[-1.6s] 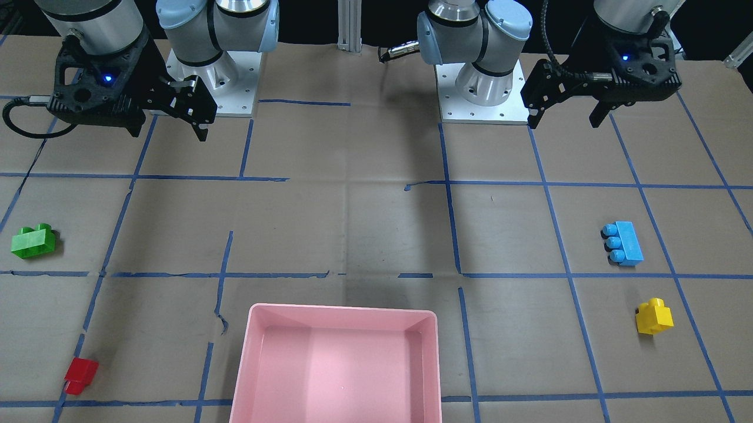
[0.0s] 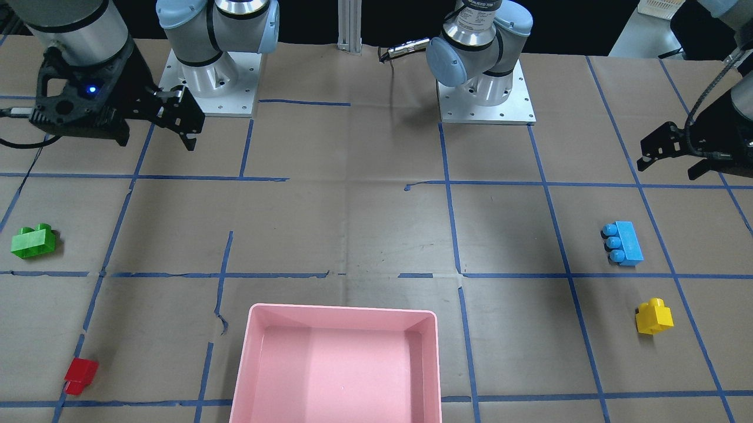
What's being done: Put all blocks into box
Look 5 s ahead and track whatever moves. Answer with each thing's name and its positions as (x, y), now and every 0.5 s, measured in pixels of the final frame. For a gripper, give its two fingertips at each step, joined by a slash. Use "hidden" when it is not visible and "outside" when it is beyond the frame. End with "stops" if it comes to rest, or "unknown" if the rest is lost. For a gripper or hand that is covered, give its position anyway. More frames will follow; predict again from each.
blue block: (624, 243) (624, 243) (624, 243) (624, 243) (624, 243) (604, 257) (580, 273) (554, 290) (495, 317) (437, 344) (378, 371)
robot's left gripper: (685, 177)/(638, 169) (674, 219)/(635, 210) (647, 244)/(611, 237) (634, 256)/(601, 249) (631, 256)/(608, 252) (639, 262)/(613, 256) (617, 281)/(587, 270) (563, 292)/(530, 284) (488, 320)/(452, 314) (405, 376)/(370, 366) (427, 368)/(373, 353)
robot's right gripper: (189, 147)/(127, 143) (94, 153)/(30, 155) outside outside (30, 224)/outside (47, 233)/(2, 241) (54, 233)/(10, 242) (52, 235)/(15, 242) (48, 236)/(16, 242) (16, 252)/outside outside

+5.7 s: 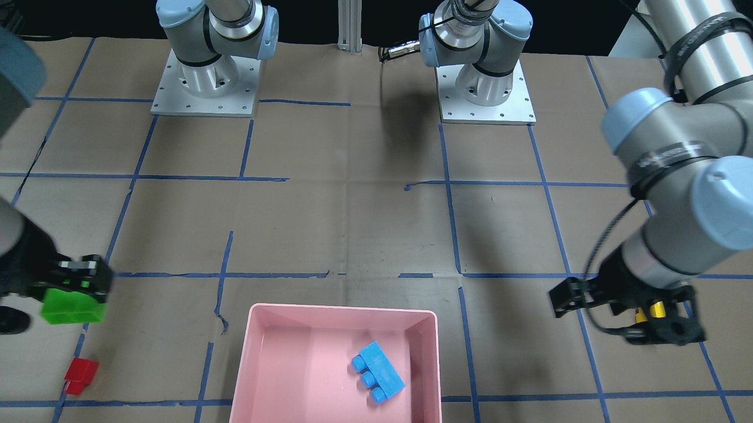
green block: (73, 305) (223, 340) (280, 354) stops
yellow block: (654, 316) (654, 316) (649, 319) (641, 323) (633, 328) (582, 340) (489, 359) (401, 377) (406, 368) (411, 359) (413, 356)
robot's left gripper: (607, 311)/(555, 312) (682, 304)/(635, 301) (690, 318)/(647, 311) (672, 325)/(648, 322) (656, 327)/(639, 323) (596, 346)/(576, 341) (478, 366)/(456, 363) (417, 376)/(392, 372) (447, 331)/(392, 322) (513, 238)/(455, 234) (544, 180)/(485, 179)
robot's right gripper: (108, 297)/(58, 299) (269, 327)/(226, 325) (319, 360)/(281, 357) (325, 373)/(280, 369) (321, 355)/(267, 350) (253, 326)/(192, 321) (136, 344)/(72, 347) (92, 364)/(35, 363) (88, 386)/(35, 384) (96, 389)/(48, 385) (96, 384)/(59, 382)

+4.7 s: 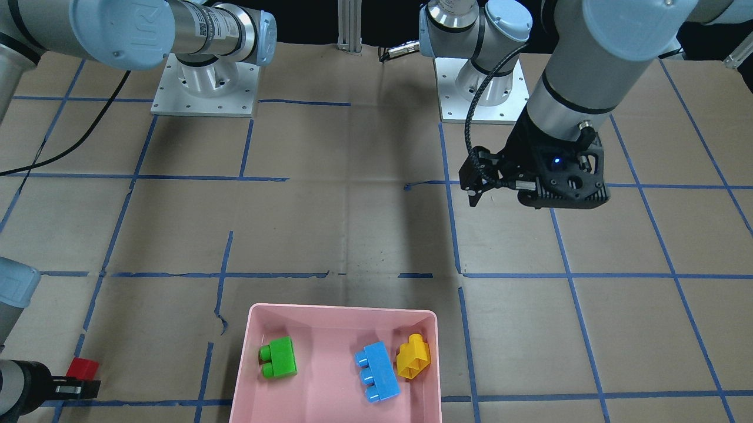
red block: (80, 375) (76, 375) (72, 375) hidden hidden hidden hidden (292, 377) hidden hidden hidden
robot's left gripper: (530, 208)/(472, 205) (544, 173)/(485, 172) (546, 154)/(489, 153) (550, 150)/(492, 150) (551, 146)/(493, 146) (552, 143)/(494, 143) stops
robot's right gripper: (96, 387)/(52, 384) (92, 382)/(66, 380) (83, 383)/(64, 382) (75, 380)/(53, 380) (205, 359)/(181, 359) (311, 365)/(291, 365) (326, 368)/(279, 366) (326, 363)/(269, 360) (313, 353)/(255, 350) (232, 296)/(167, 293) (191, 185)/(125, 181)

